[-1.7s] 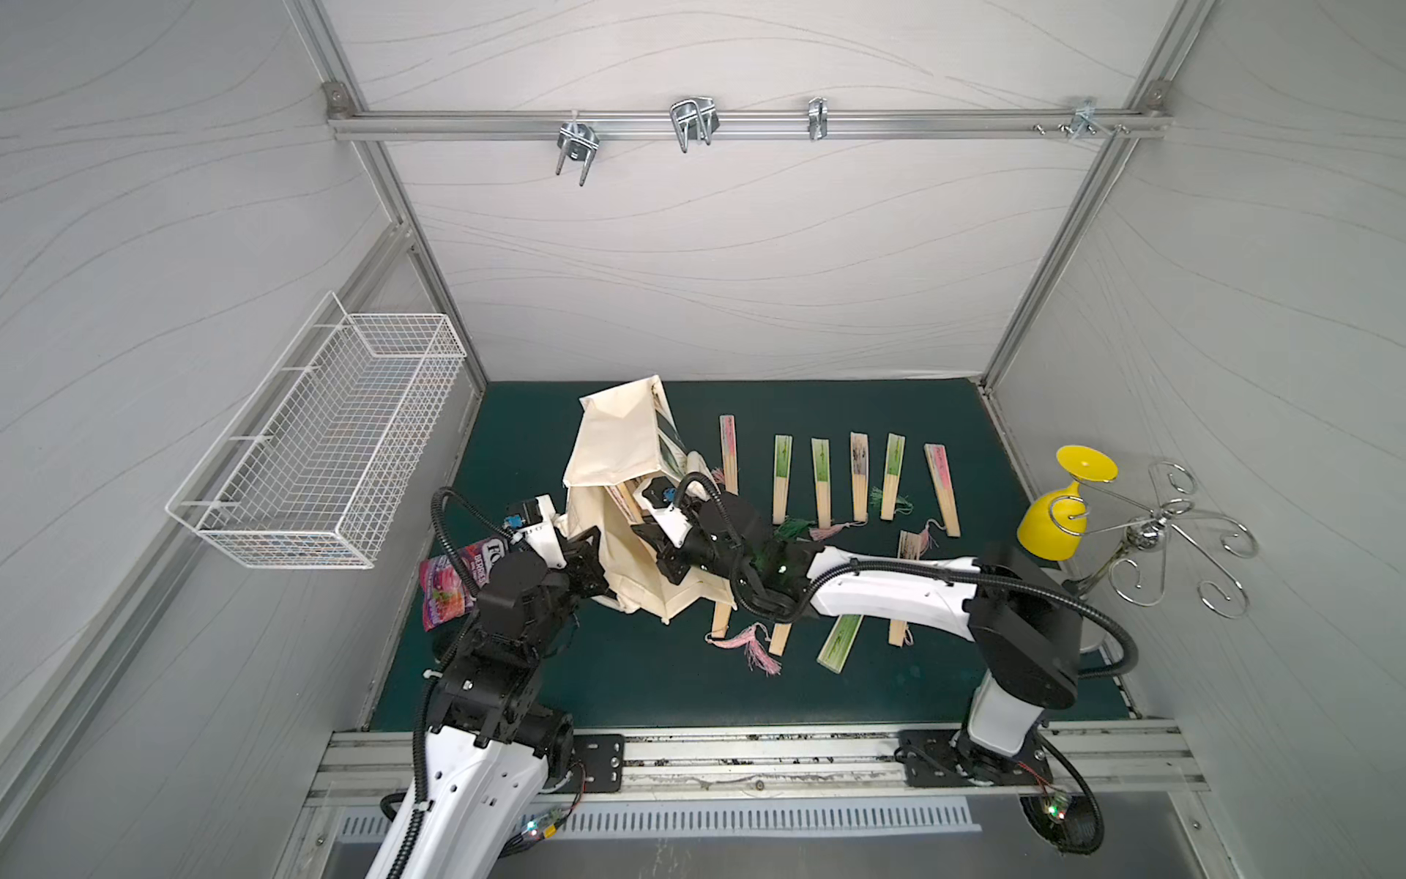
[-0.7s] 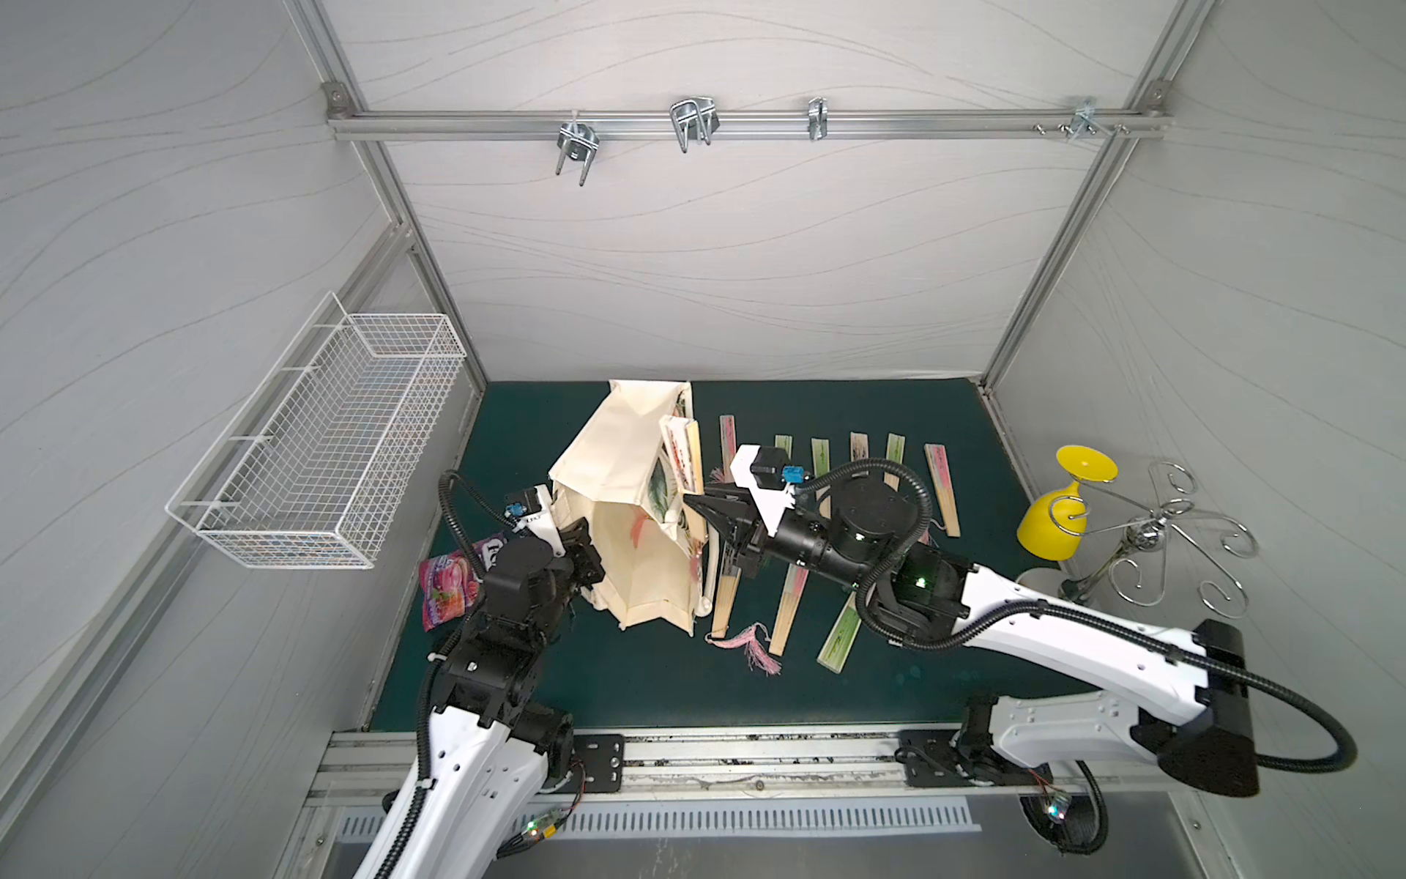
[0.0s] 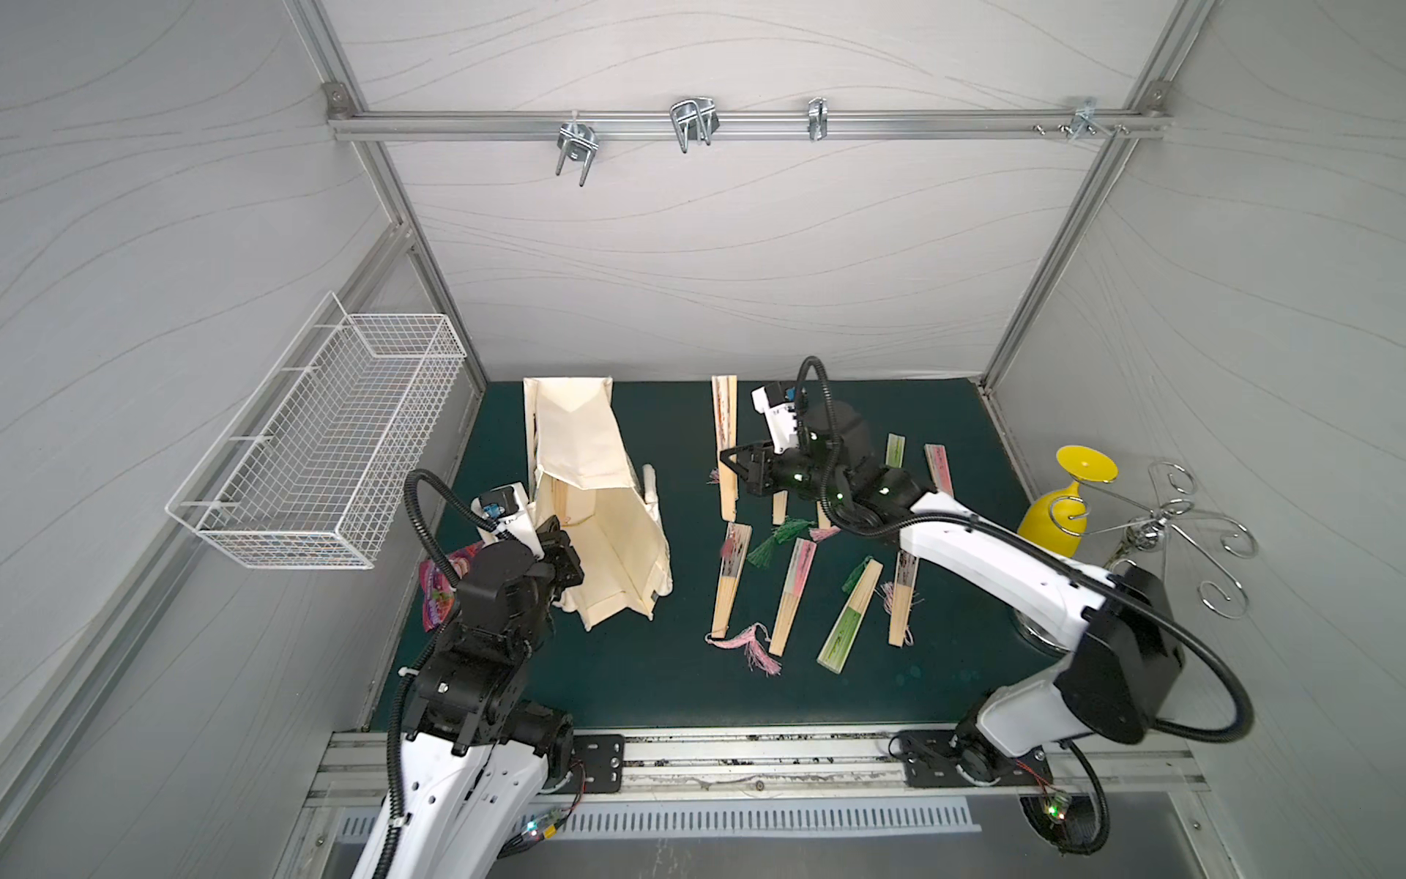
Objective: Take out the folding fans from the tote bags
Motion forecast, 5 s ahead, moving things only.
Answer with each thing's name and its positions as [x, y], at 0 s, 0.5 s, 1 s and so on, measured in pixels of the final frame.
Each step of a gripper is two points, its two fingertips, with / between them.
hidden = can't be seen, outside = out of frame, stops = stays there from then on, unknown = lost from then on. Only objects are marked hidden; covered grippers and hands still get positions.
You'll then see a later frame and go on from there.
brown patterned folding fan: [725, 446] [695, 456] [666, 466] [677, 468] stops
left gripper: [551, 516]/[558, 521] [554, 519]/[560, 523] [556, 521]/[562, 525] [558, 520]/[565, 524] [560, 518]/[567, 522] [562, 516]/[568, 521] [562, 512]/[569, 517] [564, 505]/[570, 510] [566, 500]/[573, 504] [575, 497]/[581, 502] [589, 493]/[596, 498]
right gripper: [721, 459]/[725, 453] [692, 467]/[696, 460] [663, 475]/[668, 468] [679, 467]/[686, 457] [699, 449]/[709, 435] [717, 452]/[732, 439] [696, 534]/[711, 504] [646, 605]/[653, 560] [616, 603]/[622, 560] [611, 559]/[621, 532] [612, 548]/[620, 523]

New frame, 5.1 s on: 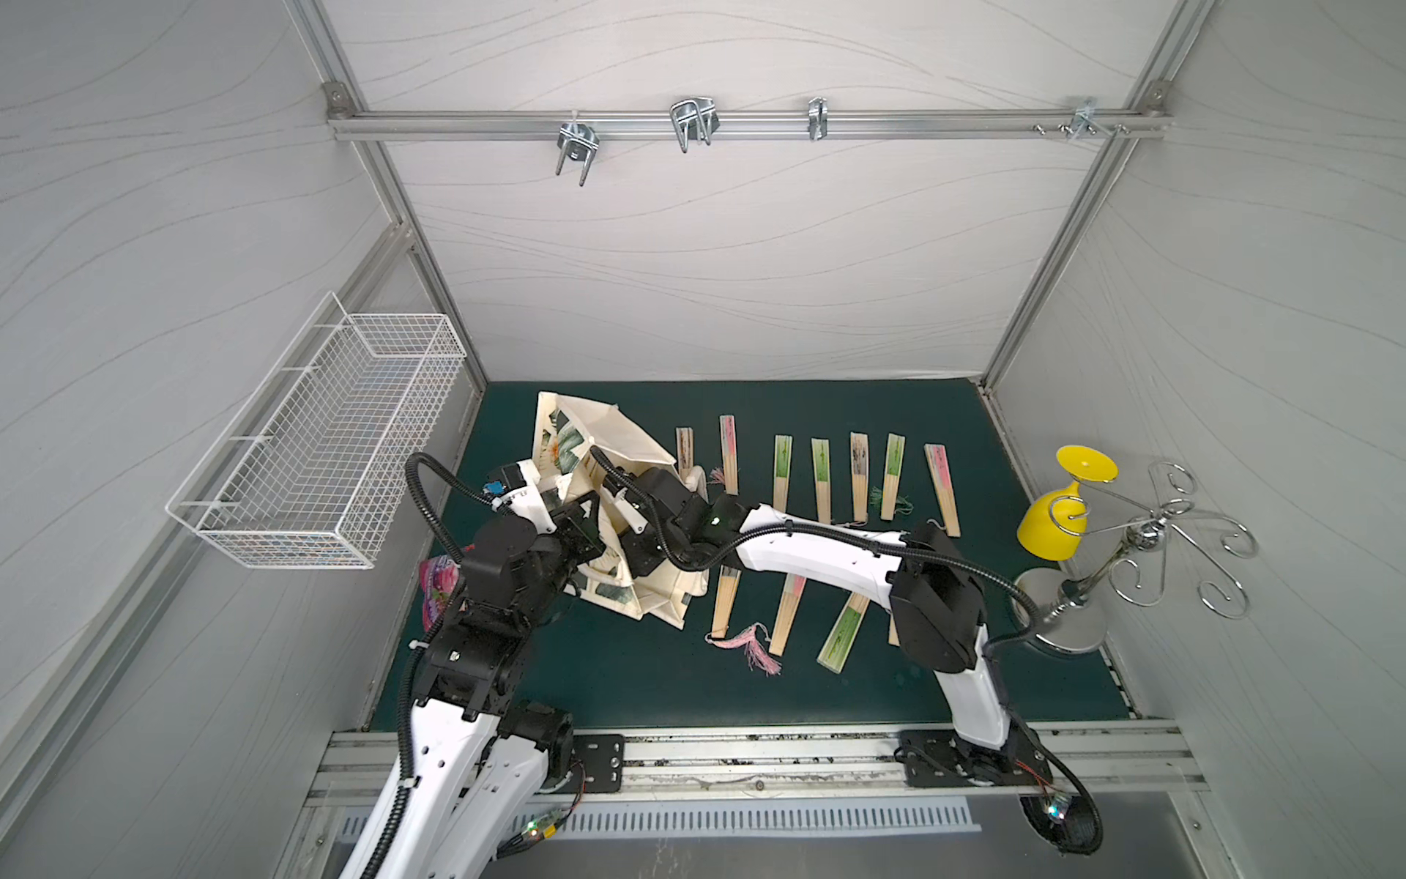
cream tote bag: [615, 503] [646, 503] [655, 494] [674, 485] [696, 473] [710, 474] [704, 473] stops
left gripper: [593, 492]/[600, 497] [609, 497]/[615, 503] [637, 512]/[644, 519] [660, 519]/[664, 526] [674, 507]/[679, 514] [674, 506]/[679, 512] [673, 504]/[677, 510] [672, 502]/[676, 509] stops
right gripper: [613, 549]/[619, 523] [628, 530]/[626, 505] [635, 508]/[635, 486] [657, 502]/[660, 481] [670, 492]/[677, 473] [678, 485]/[686, 467] [673, 483]/[682, 466] [674, 479]/[682, 462] [677, 473]/[685, 459] [667, 486]/[673, 475] [660, 488]/[666, 479]

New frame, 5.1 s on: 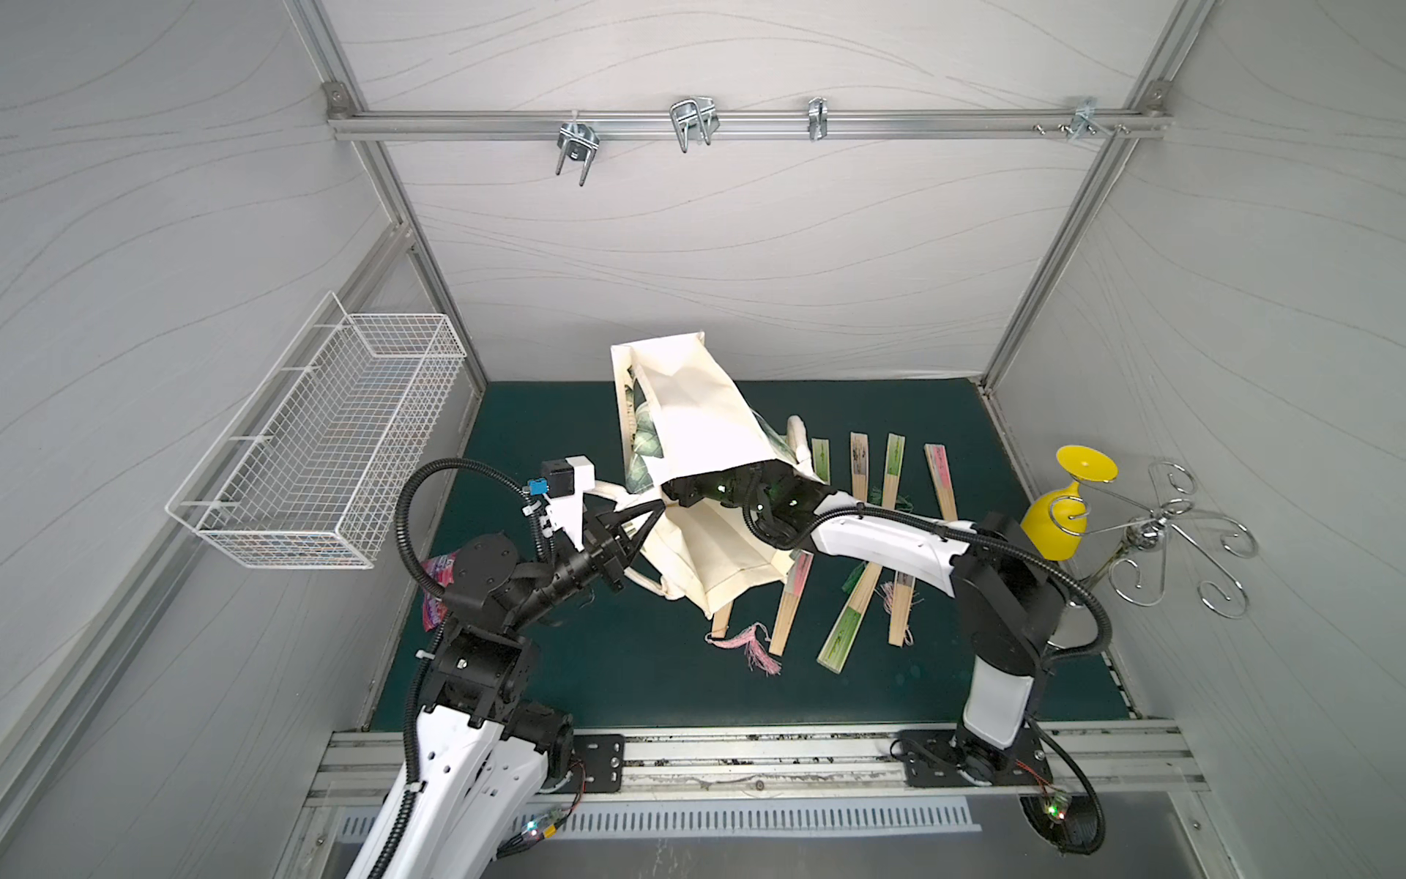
cream tote bag: [699, 470] [692, 470] [672, 482] [644, 498] [634, 494] [632, 477] [628, 461] [617, 461] [616, 453] [617, 443] [617, 433]
folding fan with pink tassel: hidden hidden hidden [652, 479] [656, 477] [665, 470] [675, 465] [691, 440] [714, 438] [739, 442] [764, 446]
left gripper: [661, 499]/[666, 505] [653, 495]/[657, 501] [635, 490]/[640, 497] [611, 487]/[618, 494] [603, 484]/[609, 491] [599, 474]/[605, 480] [602, 450]/[609, 456] [591, 436]/[598, 442] [589, 418]/[594, 424] [589, 399]/[593, 406] [589, 380]/[591, 387]
right gripper: [659, 488]/[666, 479] [652, 480]/[659, 472] [646, 477]/[654, 471] [645, 481]/[654, 475] [650, 479]/[658, 472] [659, 470]/[665, 464] [669, 464]/[676, 458] [686, 434]/[693, 428] [711, 430]/[718, 424] [738, 433]/[744, 426] [764, 435]/[771, 429]

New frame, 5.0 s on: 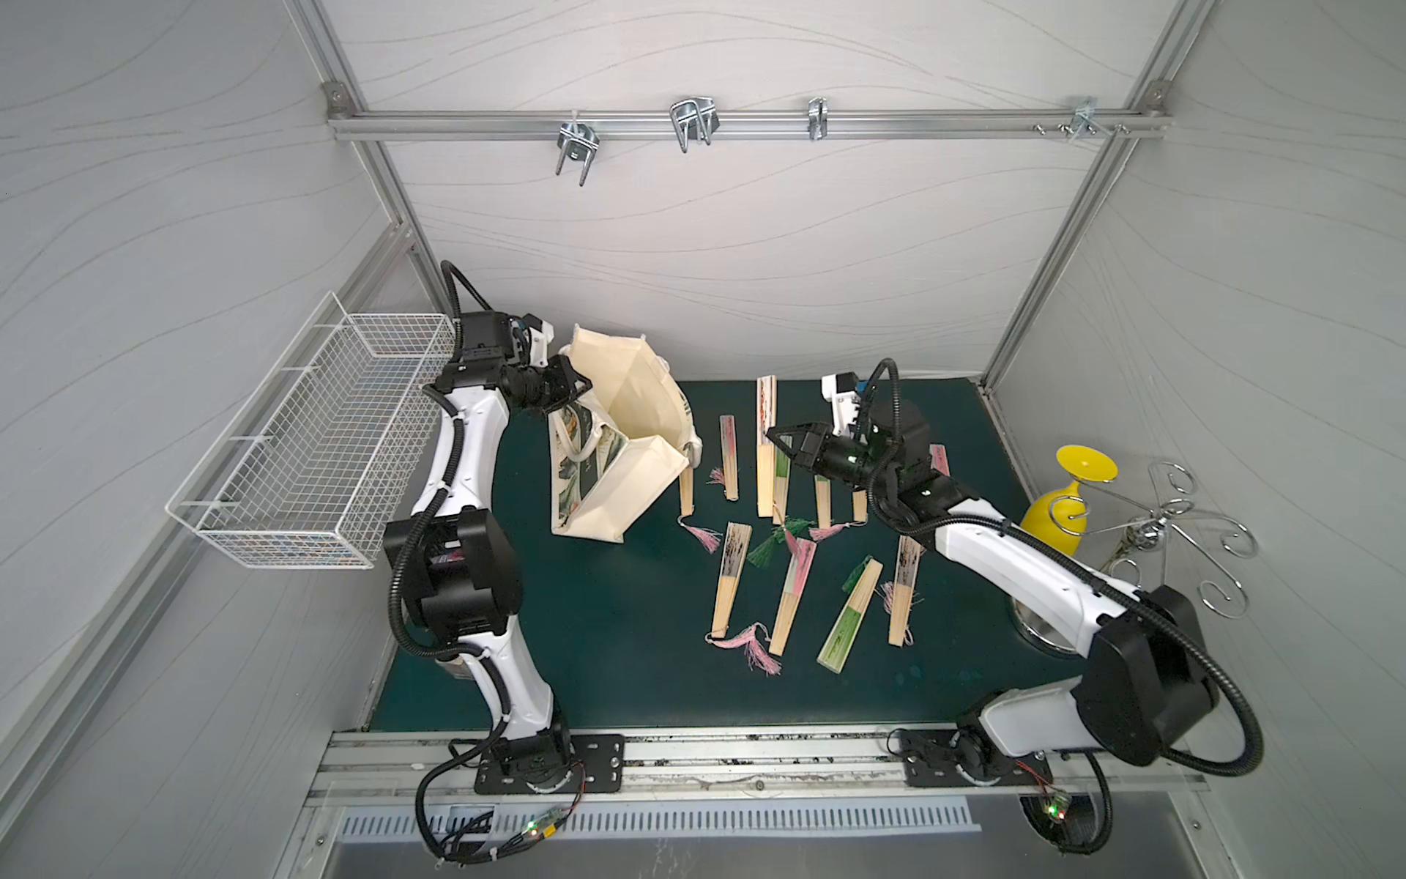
cream tote bag: [617, 433] [606, 435] [595, 438] [588, 437] [598, 424] [598, 424] [598, 424] [598, 424] [595, 424] [613, 415] [596, 410]
folding fan with pink tassel: [764, 446] [728, 474] [691, 501] [660, 526] [655, 543] [671, 550] [677, 552] [677, 552] [677, 552] [677, 552] [660, 557]
left gripper: [589, 380]/[591, 387] [576, 385]/[578, 392] [564, 390]/[566, 398] [557, 392]/[559, 400] [573, 382]/[573, 389] [578, 382]/[578, 389] [578, 382]/[578, 389] [578, 382]/[578, 389] [578, 385]/[578, 391] [580, 387]/[580, 393] [569, 372]/[569, 379]
right gripper: [764, 435]/[771, 429] [727, 463]/[733, 457] [689, 492]/[696, 485] [658, 518]/[664, 511] [653, 534]/[657, 525] [665, 532]/[674, 519] [664, 502]/[675, 483] [655, 448]/[666, 429] [639, 437]/[648, 422] [641, 413]/[646, 404] [641, 409]/[646, 401]

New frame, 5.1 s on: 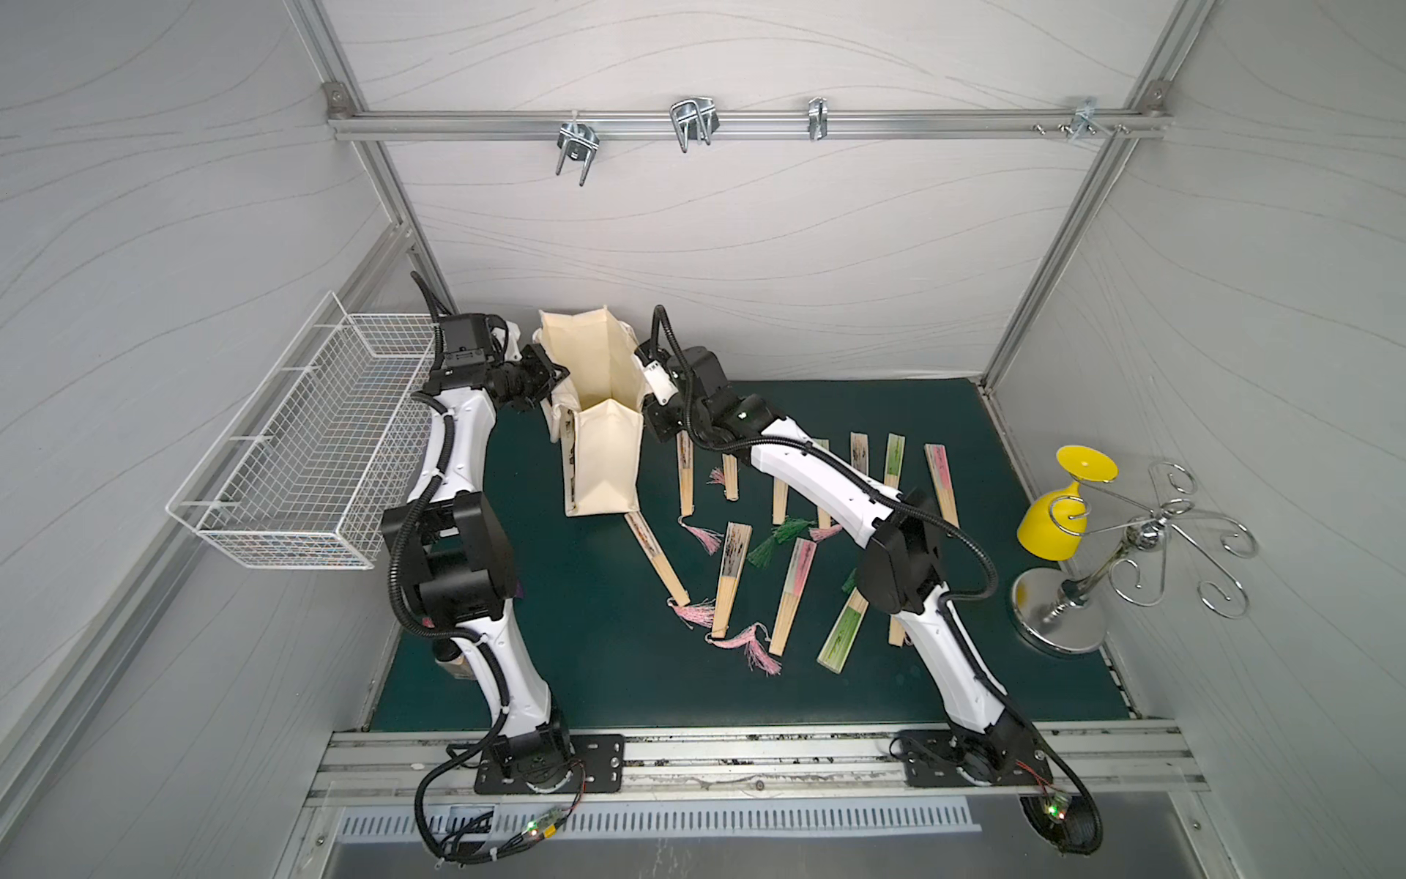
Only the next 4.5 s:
left gripper: [567, 369]/[567, 376] [558, 378]/[558, 385] [553, 364]/[562, 376] [545, 344]/[569, 365] [535, 383]/[559, 407] [554, 465]/[573, 491] [579, 517]/[590, 550] [596, 512]/[603, 545] [599, 505]/[606, 540] [598, 500]/[606, 533]
right gripper: [641, 409]/[646, 400] [630, 424]/[635, 415] [638, 433]/[646, 419] [643, 445]/[656, 430] [684, 458]/[702, 439] [764, 482]/[778, 457] [859, 516]/[868, 481] [904, 525]/[913, 491] [908, 532]/[917, 499] [892, 537]/[899, 504]

